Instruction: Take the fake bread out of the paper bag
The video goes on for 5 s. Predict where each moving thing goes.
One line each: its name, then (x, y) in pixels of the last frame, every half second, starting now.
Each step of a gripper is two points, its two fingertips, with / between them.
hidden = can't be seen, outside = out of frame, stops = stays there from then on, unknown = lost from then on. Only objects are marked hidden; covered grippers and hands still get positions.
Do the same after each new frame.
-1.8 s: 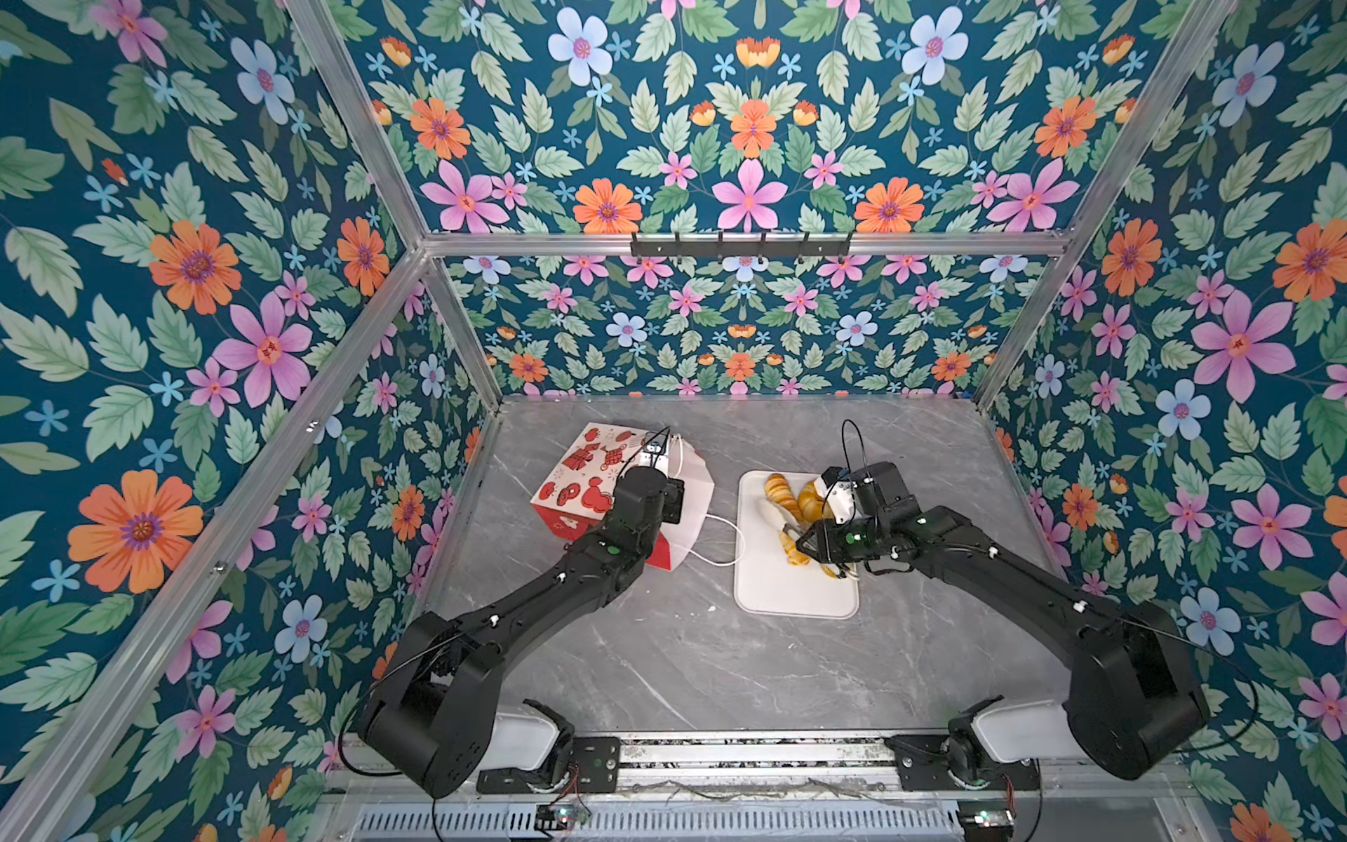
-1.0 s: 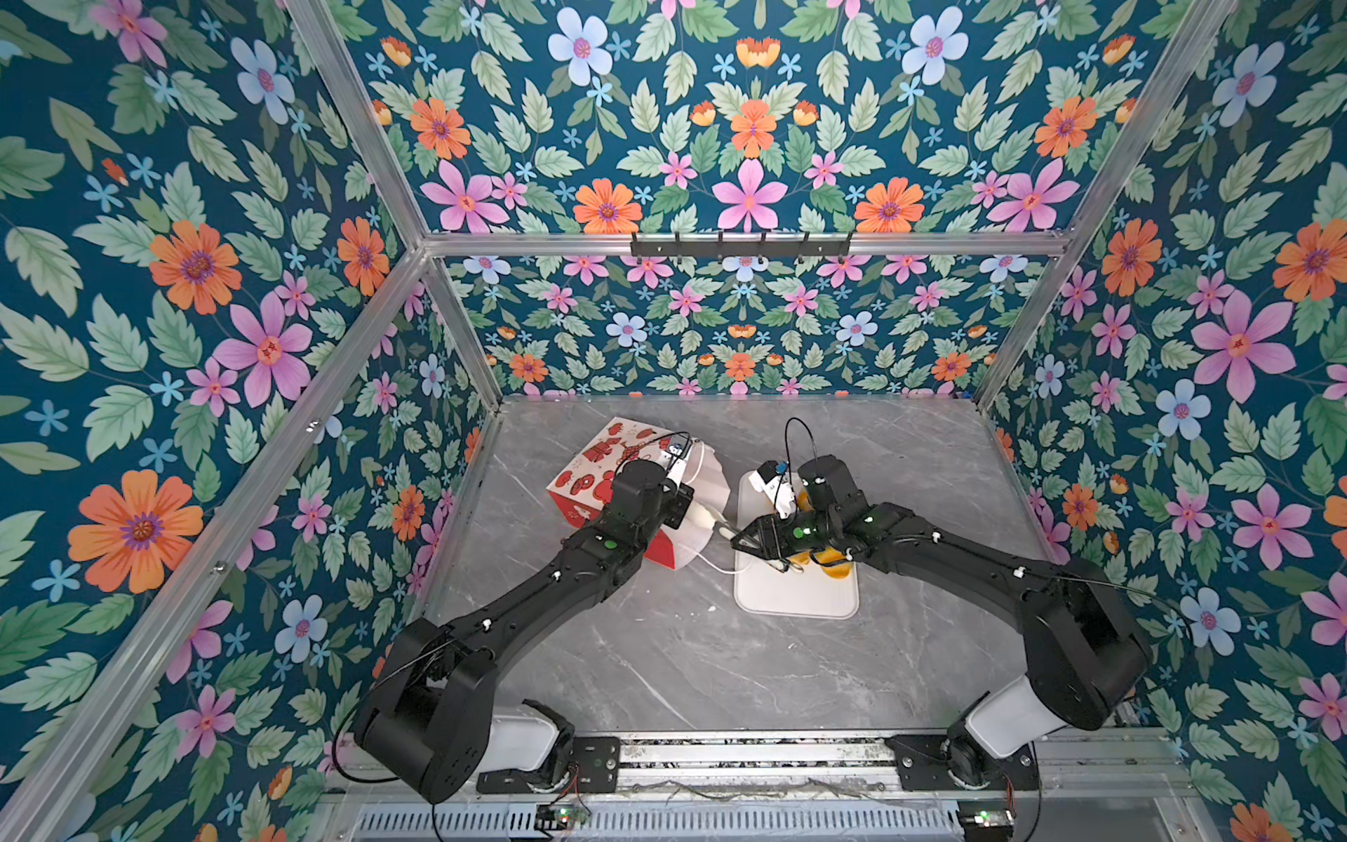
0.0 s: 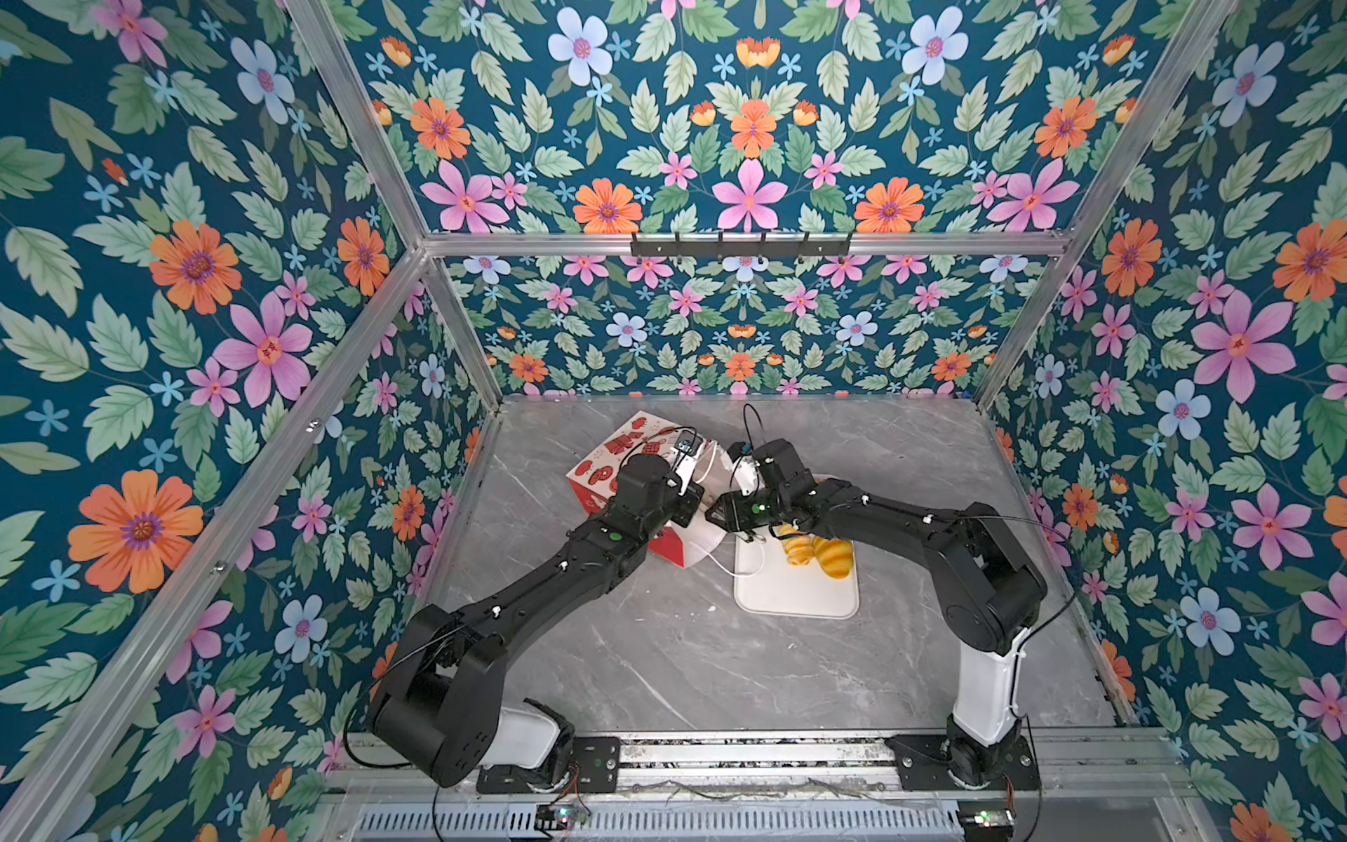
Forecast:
red and white paper bag: (652, 486) (642, 486) (646, 486) (648, 488) (643, 483) (640, 479) (643, 475) (633, 472) (615, 474) (607, 478) (603, 480)
white-tipped tongs: (699, 509) (682, 503) (682, 505) (699, 507) (731, 518) (755, 527) (771, 523) (802, 539) (829, 577) (820, 583) (805, 594)
orange triangular pastry: hidden hidden hidden hidden hidden (699, 484) (711, 472) (737, 478) (772, 535) (770, 540) (758, 544)
yellow croissant: hidden hidden hidden hidden hidden (676, 511) (686, 510) (680, 505) (657, 505) stops
robot's left gripper: (692, 472)/(692, 472) (690, 474)/(690, 474) (690, 471)/(690, 471) (689, 469)/(689, 469) (688, 462)/(688, 462) (687, 456)/(687, 456) (685, 449)/(685, 449) (674, 447)/(674, 447) (650, 447)/(650, 447) (641, 453)/(641, 453) (637, 455)/(637, 455)
robot's right gripper: (707, 515)/(724, 512) (700, 508)/(717, 504) (694, 513)/(707, 510) (706, 514)/(716, 511) (730, 527)/(740, 524) (748, 537)/(758, 534) (760, 524)/(771, 520) (793, 546)/(804, 541) (827, 589)/(838, 584) (817, 595)/(827, 588) (798, 609)/(817, 598)

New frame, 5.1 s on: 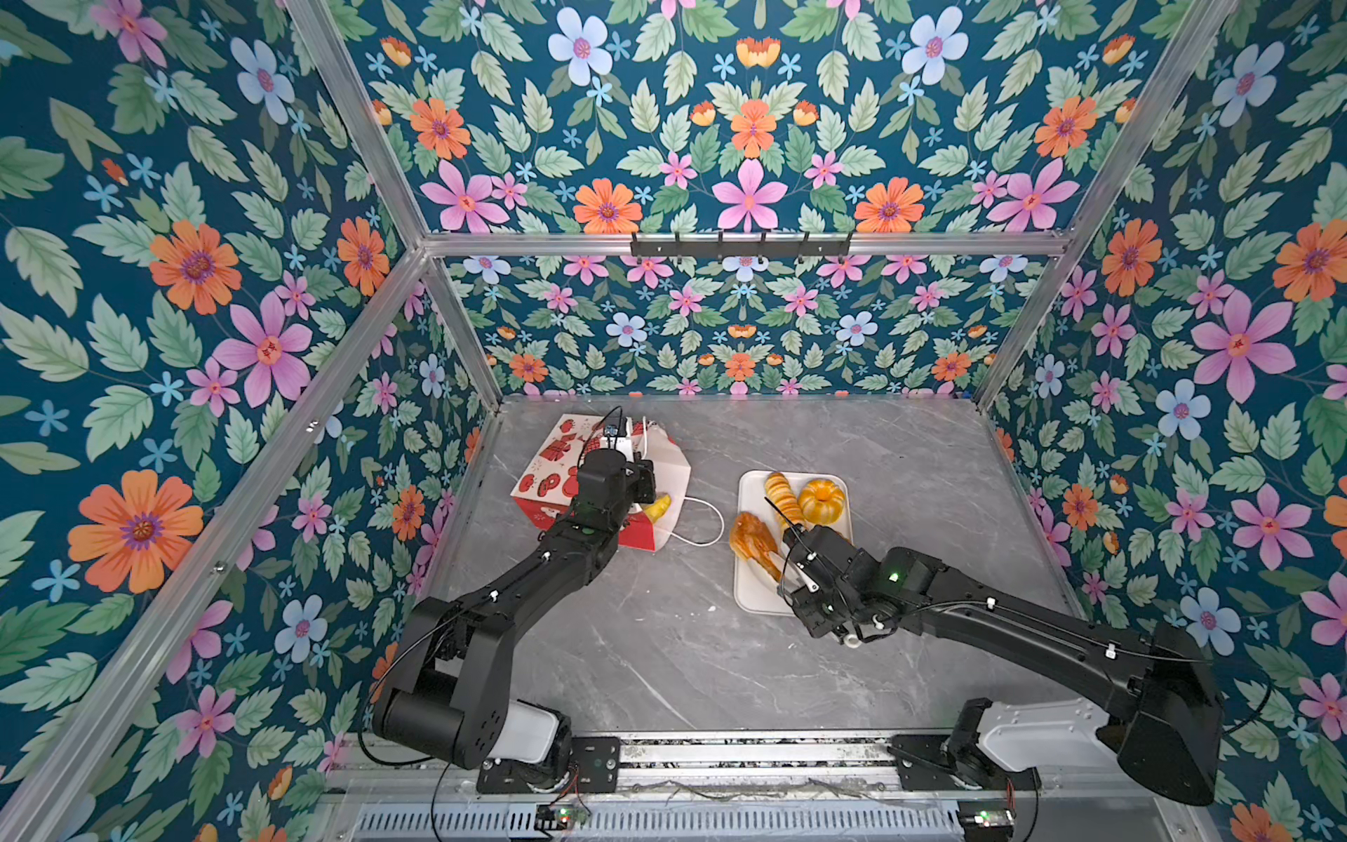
white-tipped tongs: (802, 596) (794, 589) (791, 587) (792, 579) (803, 566) (807, 577) (788, 545) (795, 555) (806, 575) (813, 594) (806, 587)
robot's right gripper: (795, 611)/(815, 600) (780, 599)/(798, 589) (779, 597)/(796, 590) (782, 578)/(799, 572) (785, 572)/(800, 566) (799, 594)/(813, 589) (779, 551)/(794, 545) (789, 564)/(803, 557) (798, 587)/(811, 580) (808, 613)/(820, 607) (805, 595)/(818, 589)

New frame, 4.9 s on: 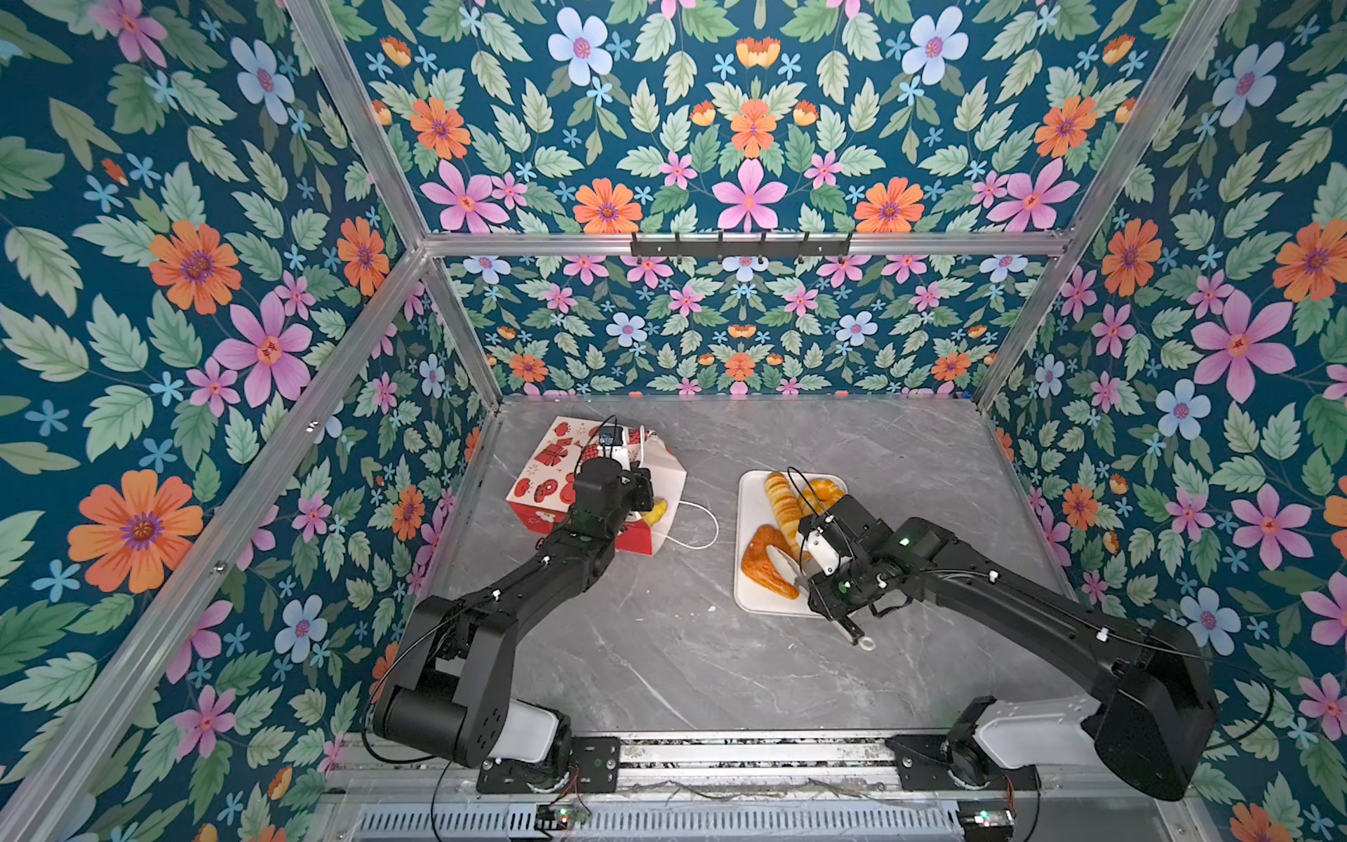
white-tipped tongs: (819, 596) (757, 551) (722, 536) (720, 539) (723, 540) (708, 534) (700, 529) (742, 531) (796, 535) (831, 521) (857, 516)
yellow croissant: (642, 512) (647, 515) (651, 514) (655, 513) (658, 513) (660, 515) (661, 516) (689, 510) (724, 503) (779, 498) (820, 501)
robot's left gripper: (636, 464)/(636, 464) (641, 463)/(641, 463) (645, 466)/(645, 466) (647, 462)/(647, 462) (659, 472)/(659, 472) stops
robot's right gripper: (811, 607)/(823, 601) (744, 556)/(755, 550) (706, 543)/(720, 539) (714, 542)/(731, 541) (715, 550)/(732, 552) (705, 543)/(722, 547) (698, 538)/(710, 541) (724, 544)/(733, 544) (781, 543)/(792, 540) (840, 533)/(852, 526) (858, 523)/(870, 515)

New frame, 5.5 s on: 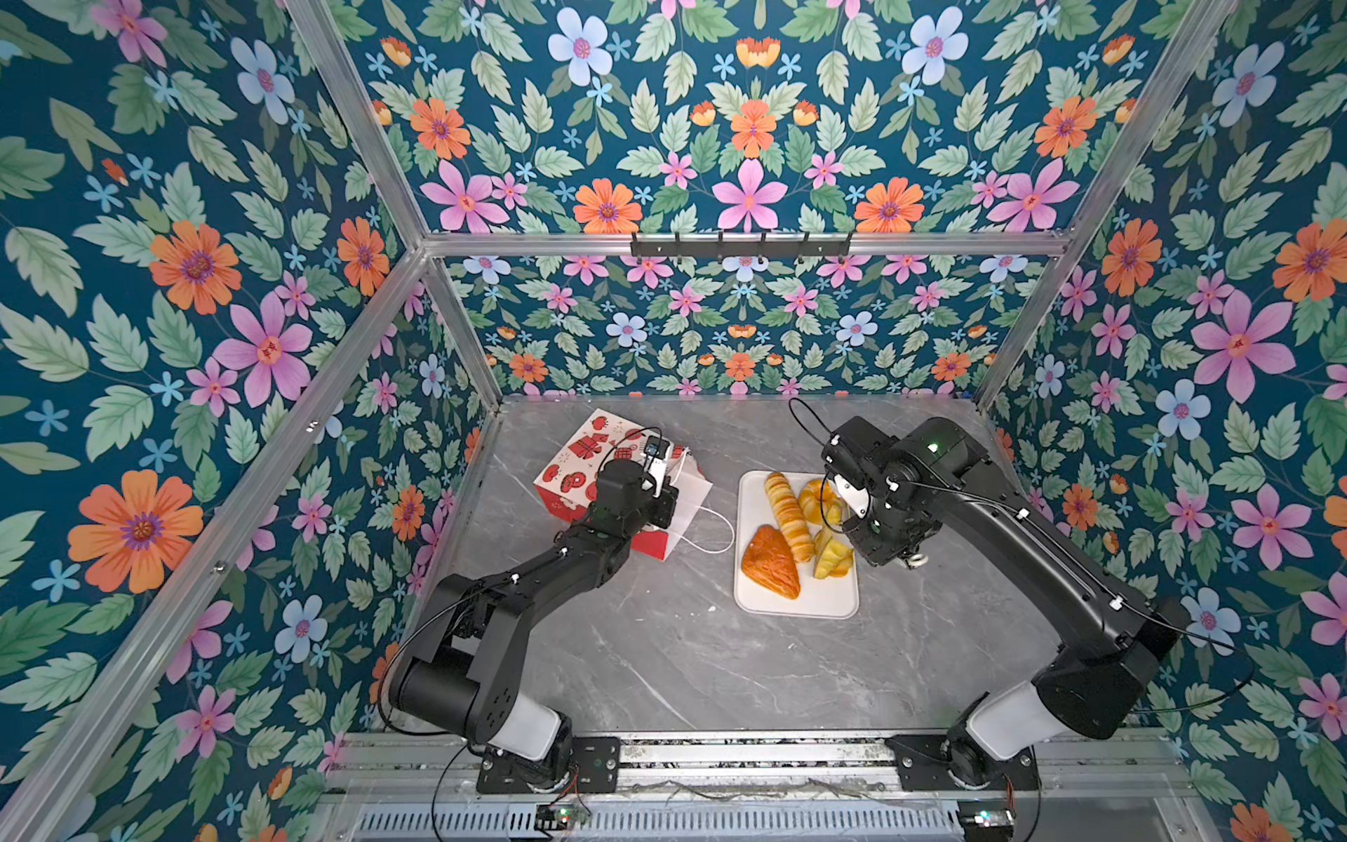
white-tipped tongs: (869, 541) (859, 552) (846, 556) (827, 560) (832, 587) (838, 603) (848, 600) (837, 586) (835, 600) (850, 604) (807, 568)
yellow croissant: (829, 545) (825, 566) (819, 575) (804, 573) stops
robot's right gripper: (872, 554)/(884, 546) (862, 565)/(874, 557) (853, 571)/(864, 563) (824, 569)/(846, 554) (829, 579)/(851, 567) (830, 622)/(851, 613) (843, 616)/(864, 608) (826, 599)/(845, 591) (825, 615)/(841, 608) (842, 621)/(860, 614) (826, 602)/(842, 596)

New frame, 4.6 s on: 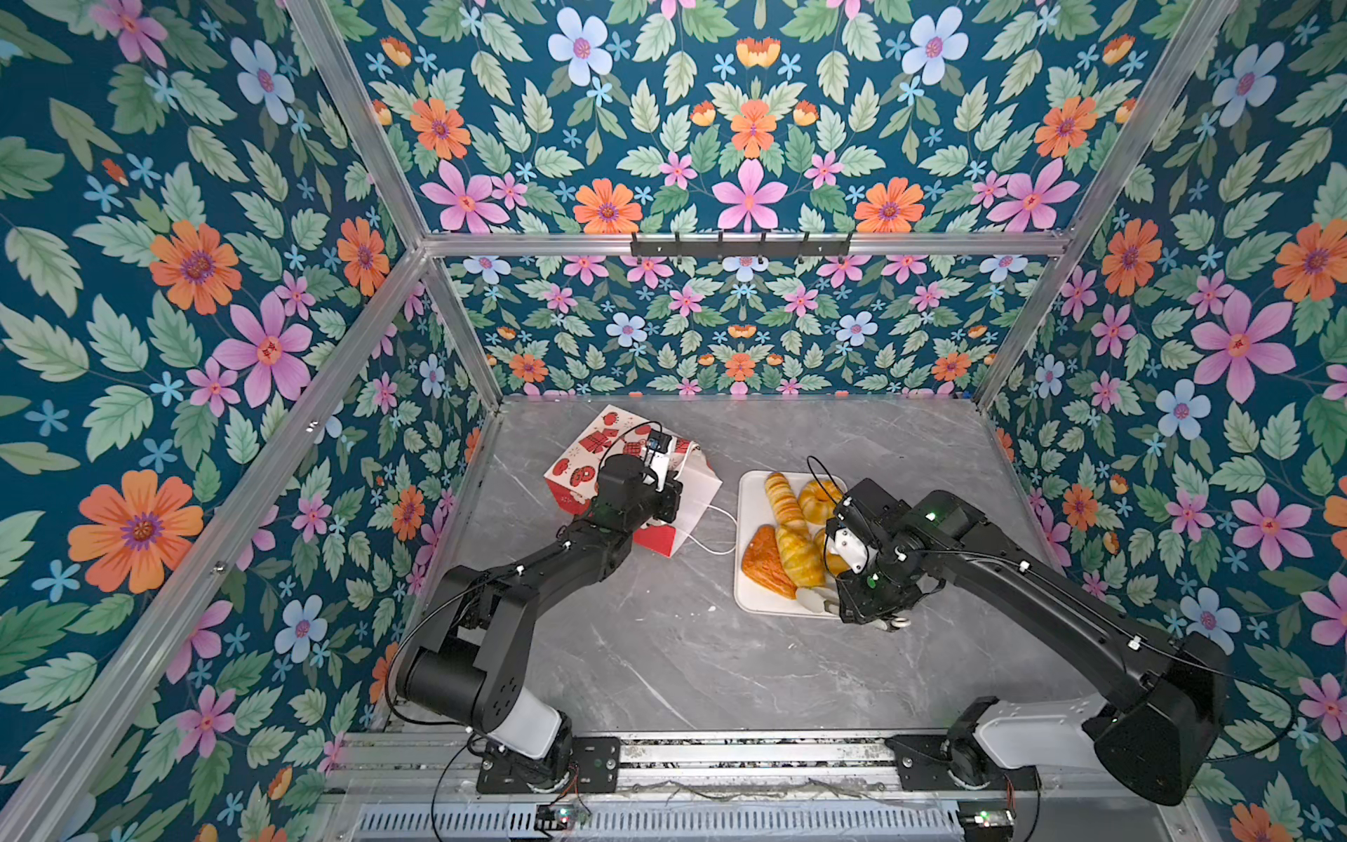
white-tipped tongs: (852, 604) (801, 562) (758, 531) (732, 521) (706, 510) (682, 502) (668, 498) (672, 500) (689, 505) stops
robot's right gripper: (844, 619)/(861, 613) (817, 595)/(833, 588) (738, 538)/(750, 534) (708, 526)/(720, 527) (682, 505)/(694, 510) (665, 503)/(677, 508) (651, 501)/(664, 506) (664, 511)/(670, 513) (692, 513)/(698, 514) (685, 498)/(700, 500) (682, 505)/(695, 508)

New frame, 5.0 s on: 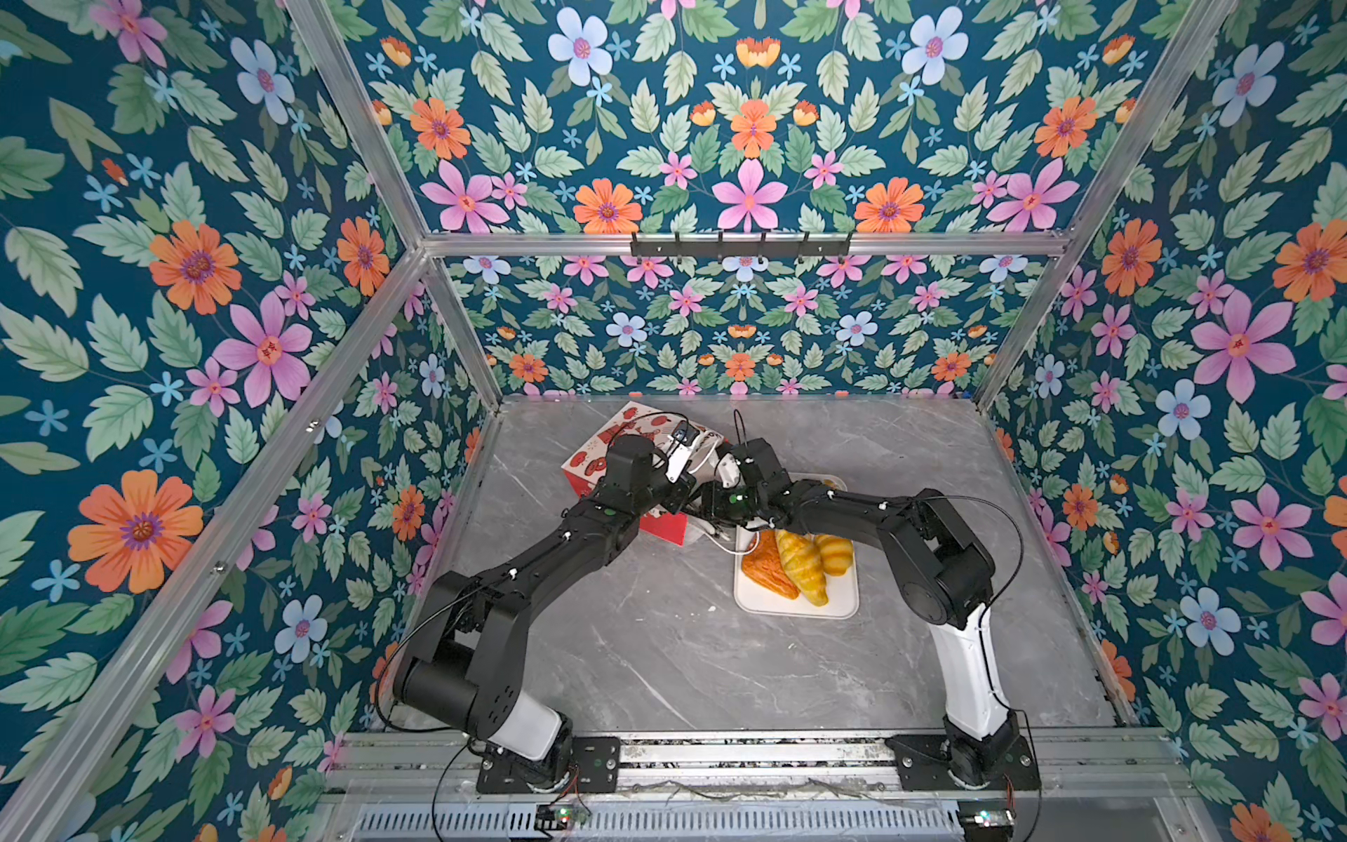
robot's right gripper: (682, 506)/(696, 510) (669, 509)/(683, 513) (668, 486)/(684, 491) (668, 479)/(681, 483) (682, 492)/(688, 494) (688, 490)/(694, 492) (677, 477)/(689, 483) stops

